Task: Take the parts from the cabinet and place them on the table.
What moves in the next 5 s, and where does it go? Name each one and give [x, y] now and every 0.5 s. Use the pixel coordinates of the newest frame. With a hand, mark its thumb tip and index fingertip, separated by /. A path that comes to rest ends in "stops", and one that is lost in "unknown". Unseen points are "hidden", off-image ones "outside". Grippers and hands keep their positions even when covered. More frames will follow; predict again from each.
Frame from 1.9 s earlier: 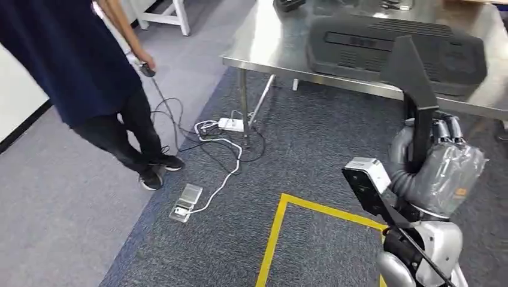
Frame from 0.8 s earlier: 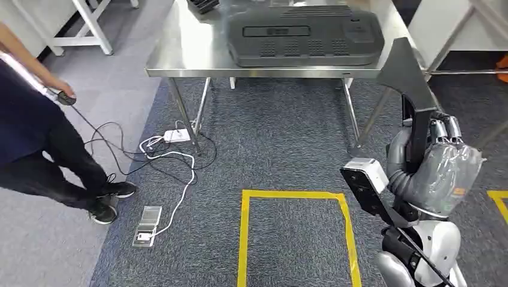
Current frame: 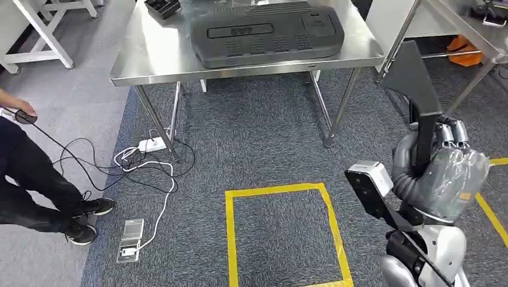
black plastic license plate holder: [420, 124] [423, 126] [418, 124] [411, 120] [408, 119] [395, 117] [388, 117] [391, 118] [392, 117] [388, 115] [386, 117]
five-fingered robot hand: [414, 134]/[424, 124] [417, 135]/[427, 126] [413, 133]/[423, 124] [407, 129]/[416, 120] [405, 128]/[414, 119] [393, 124]/[402, 116] [386, 124]/[395, 116] [389, 124]/[397, 116] [389, 123]/[397, 114] [384, 122]/[392, 113] [382, 123]/[390, 114]

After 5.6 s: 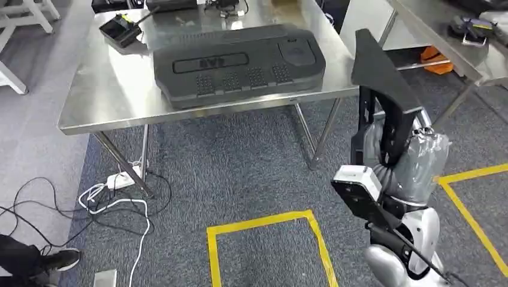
black plastic license plate holder: [384, 118] [388, 114] [397, 111] [404, 108] [384, 78] [398, 73] [389, 67] [383, 68] [379, 70] stops
five-fingered robot hand: [379, 124]/[388, 115] [383, 122]/[394, 113] [391, 121]/[403, 114] [398, 121]/[410, 113] [380, 94]/[393, 79] [393, 89]/[405, 74] [384, 82]/[398, 67] [378, 83]/[392, 68] [374, 83]/[387, 68] [371, 82]/[385, 66] [371, 80]/[386, 65]

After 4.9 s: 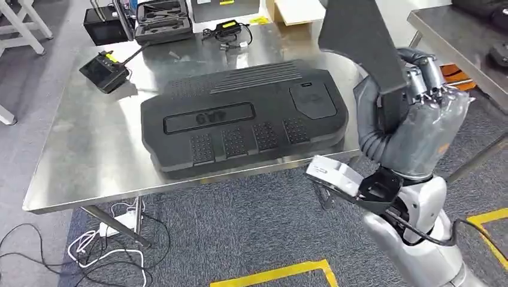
black plastic license plate holder: [375, 69] [384, 67] [387, 65] [384, 63] [379, 62] [363, 64] [335, 68] [286, 77] [238, 85] [245, 96] [251, 108]
five-fingered robot hand: [369, 80]/[383, 65] [379, 79]/[394, 64] [381, 77]/[396, 63] [378, 73]/[393, 60] [373, 72]/[388, 59] [361, 77]/[377, 65] [329, 84]/[341, 71] [267, 92]/[268, 78] [205, 101]/[194, 85] [200, 104]/[192, 90] [196, 108]/[189, 96]

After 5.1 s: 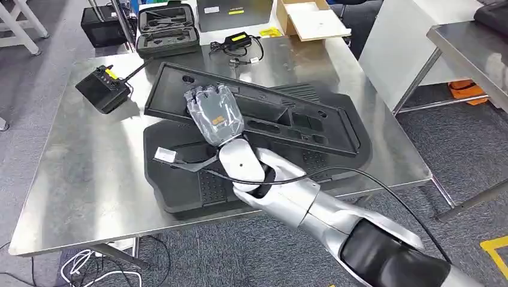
black plastic license plate holder: [252, 110] [247, 119] [246, 131] [247, 143] [245, 147] [244, 150] [244, 154] stops
five-fingered robot hand: [195, 109]/[188, 97] [191, 124]/[182, 110] [186, 139]/[178, 124] [183, 149]/[176, 132] [183, 154]/[174, 133] [184, 159]/[177, 140] [187, 165]/[185, 147] [185, 162]/[181, 136] [186, 149]/[176, 104] [212, 130]/[219, 67] [267, 118]/[326, 62]

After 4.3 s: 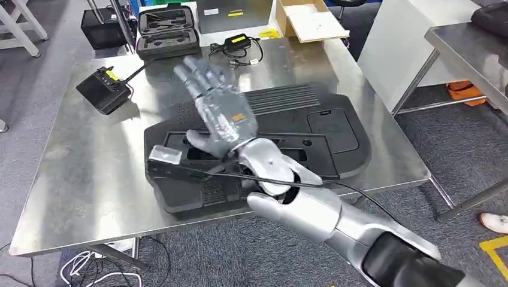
black plastic license plate holder: [244, 155] [243, 155] [243, 155] [244, 156] [236, 156] [240, 153] [244, 148] [242, 141] [242, 135] [237, 128] [237, 121]
five-fingered robot hand: [190, 135]/[176, 69] [245, 123]/[283, 64] [296, 112]/[378, 58] [325, 113]/[409, 62] [326, 119]/[406, 69] [342, 127]/[427, 81] [359, 131]/[453, 90] [370, 134]/[470, 97] [378, 138]/[481, 104] [379, 140]/[481, 107] [392, 142]/[502, 113]

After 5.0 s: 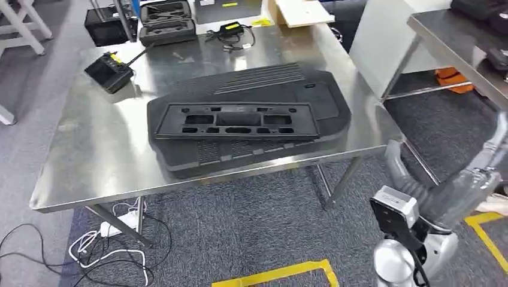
black plastic license plate holder: [237, 121] [240, 111] [238, 103] [233, 96] [231, 88] [231, 81] [232, 73] [227, 65] [230, 57] [224, 50] [231, 43]
five-fingered robot hand: [392, 142]/[502, 113] [391, 141]/[500, 120] [401, 145]/[506, 147] [396, 143]/[507, 131] [396, 145]/[507, 127] [398, 147]/[507, 134] [403, 147]/[507, 146] [396, 143]/[507, 123] [396, 143]/[505, 123] [396, 143]/[501, 117] [407, 145]/[503, 129]
human hand on the right: outside outside outside [504, 41]/[486, 36] [500, 42]/[480, 38] [499, 44]/[477, 40] [497, 39]/[478, 36] [487, 33]/[468, 28] [484, 30]/[464, 25] [474, 21]/[452, 17] [479, 18]/[455, 15]

